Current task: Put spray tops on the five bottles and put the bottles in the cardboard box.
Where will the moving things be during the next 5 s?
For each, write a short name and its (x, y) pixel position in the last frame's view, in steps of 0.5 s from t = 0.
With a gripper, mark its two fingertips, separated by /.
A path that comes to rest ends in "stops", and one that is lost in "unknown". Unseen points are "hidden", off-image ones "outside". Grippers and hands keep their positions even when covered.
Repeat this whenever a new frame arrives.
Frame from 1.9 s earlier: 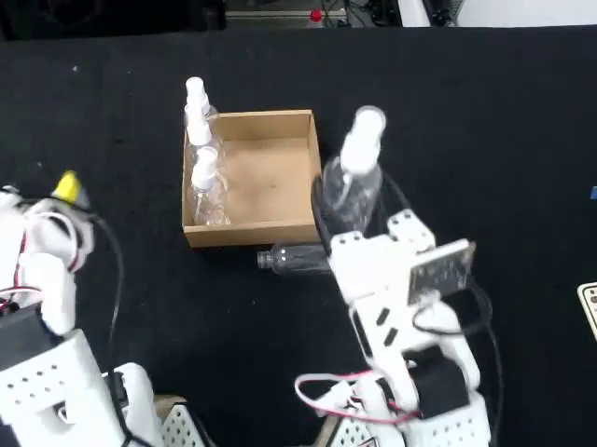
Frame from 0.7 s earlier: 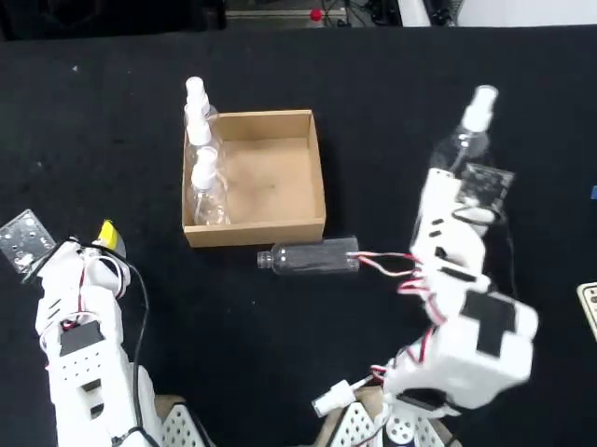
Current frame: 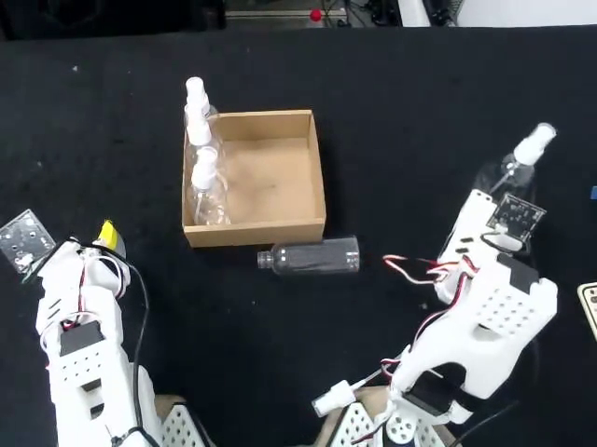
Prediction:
clear bottle with white spray top: (512, 174) (512, 176) (516, 176) (520, 180) (523, 186) (524, 190) (524, 191) stops
right gripper: (483, 168)/(533, 187) (483, 169)/(533, 189) (488, 168)/(537, 188) (493, 168)/(544, 189) (498, 170)/(551, 191) (500, 171)/(558, 193) (501, 172)/(564, 196) (501, 173)/(571, 198) (504, 171)/(567, 196) (507, 169)/(564, 193) (504, 170)/(557, 192)

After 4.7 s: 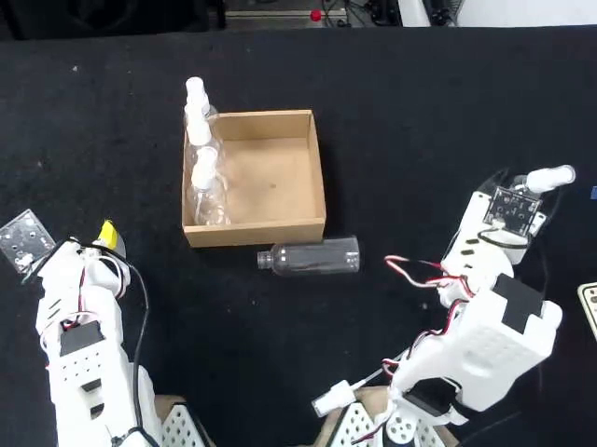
clear bottle with white spray top: (525, 194) (520, 194) (514, 195) (480, 178) (400, 134) (336, 118) (313, 123) (306, 132) (302, 141) (298, 150) (291, 151)
right gripper: (508, 169)/(562, 192) (501, 171)/(553, 192) (494, 174)/(544, 193) (456, 160)/(508, 172) (368, 129)/(425, 125) (307, 112)/(359, 107) (287, 113)/(337, 109) (282, 121)/(328, 116) (278, 130)/(321, 124) (274, 140)/(314, 131) (266, 144)/(306, 136)

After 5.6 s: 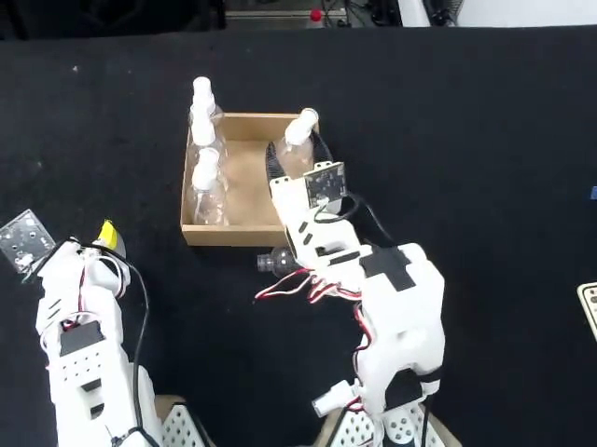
clear bottle without top: (311, 261) (311, 261) (311, 267) (312, 278) (313, 298) (315, 316) (315, 323) stops
right gripper: (271, 142)/(312, 130) (271, 142)/(314, 129) (272, 144)/(330, 130) (274, 145)/(341, 130) (276, 150)/(344, 135) (282, 169)/(348, 158) (300, 198)/(365, 188) (342, 234)/(398, 219) (384, 270)/(431, 250) (350, 305)/(375, 272) (315, 339)/(319, 294)

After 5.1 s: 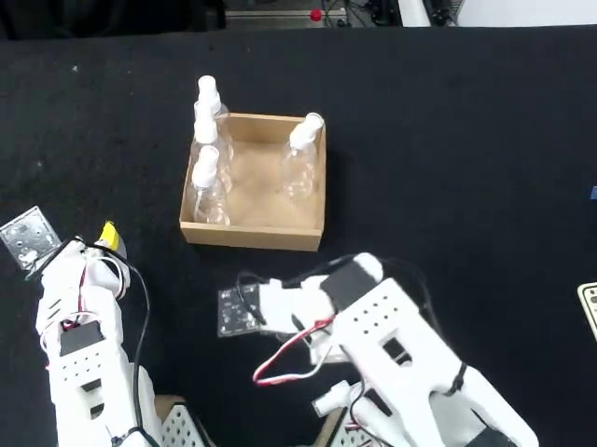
clear bottle without top: (315, 323) (375, 305) (435, 287) (475, 276) (484, 278) (493, 280) (533, 240) (580, 224) (585, 224) (589, 223) (590, 223)
left gripper: (111, 222)/(106, 224) (111, 222)/(106, 224) (111, 222)/(106, 224) (111, 222)/(106, 224) (111, 222)/(106, 224) (111, 222)/(106, 224) (155, 272)/(147, 264) (264, 342)/(246, 324) (298, 370)/(280, 347) (332, 398)/(315, 371) (343, 399)/(325, 372)
right gripper: (308, 346)/(308, 298) (365, 324)/(379, 286) (423, 301)/(450, 274) (460, 288)/(496, 267) (469, 290)/(503, 268) (478, 291)/(511, 269) (516, 244)/(554, 233) (561, 229)/(595, 222) (565, 229)/(595, 222) (570, 229)/(595, 222) (572, 229)/(595, 222)

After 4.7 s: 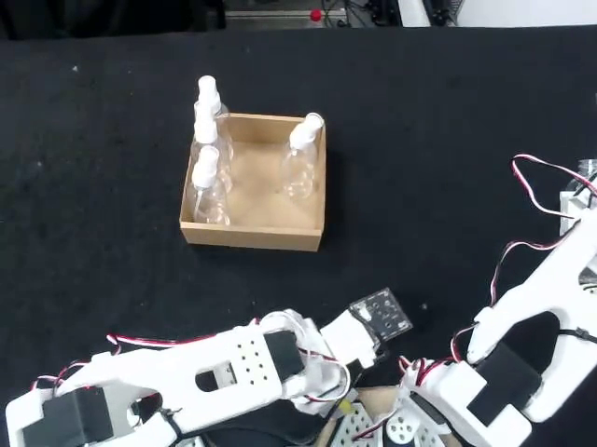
clear bottle without top: (590, 223) (590, 223) (590, 223) (590, 223) (590, 223) (590, 223) (585, 226) (535, 233) (489, 238) (465, 239) (443, 242)
white spray top with tube: hidden (345, 378) (330, 368) (341, 364) (317, 357) (247, 331) (163, 313) (114, 314) (103, 311) (99, 309) (95, 306)
left gripper: (345, 410)/(328, 380) (341, 392)/(323, 367) (326, 380)/(312, 354) (326, 384)/(317, 358) (294, 370)/(290, 352) (222, 347)/(219, 327) (137, 335)/(128, 316) (94, 337)/(82, 322) (89, 329)/(64, 327) (91, 315)/(45, 334) (90, 300)/(27, 339)
right gripper: (572, 229)/(595, 222) (572, 229)/(595, 222) (572, 229)/(595, 222) (572, 229)/(595, 222) (572, 229)/(595, 222) (572, 229)/(595, 222) (565, 230)/(595, 224) (515, 234)/(553, 232) (471, 238)/(509, 237) (448, 240)/(486, 238) (426, 243)/(463, 240)

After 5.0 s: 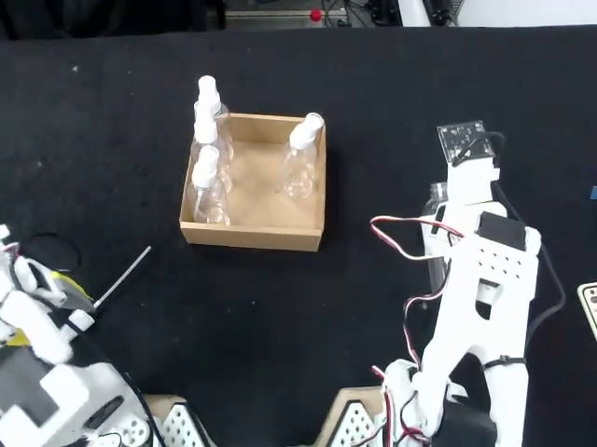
clear bottle without top: (443, 241) (439, 244) (439, 244) (439, 244) (439, 244) (439, 244) (436, 242) (433, 241) (429, 242) (422, 246) (395, 241)
white spray top with tube: (95, 306) (101, 312) (111, 322) (112, 324) (112, 324) hidden hidden hidden (58, 324) hidden hidden
left gripper: (92, 302)/(28, 341) (77, 294)/(32, 328) (82, 306)/(55, 331) (79, 309)/(62, 331) (69, 302)/(58, 320) (35, 275)/(22, 288) (48, 286)/(33, 296) (61, 297)/(43, 304) (69, 303)/(50, 309) (69, 302)/(51, 307) (66, 298)/(49, 304)
right gripper: (426, 242)/(464, 239) (423, 245)/(460, 242) (423, 245)/(460, 242) (423, 245)/(460, 242) (423, 245)/(460, 242) (422, 245)/(459, 242) (419, 243)/(456, 241) (416, 242)/(453, 239) (412, 242)/(450, 239) (403, 244)/(442, 241) (373, 239)/(416, 231)

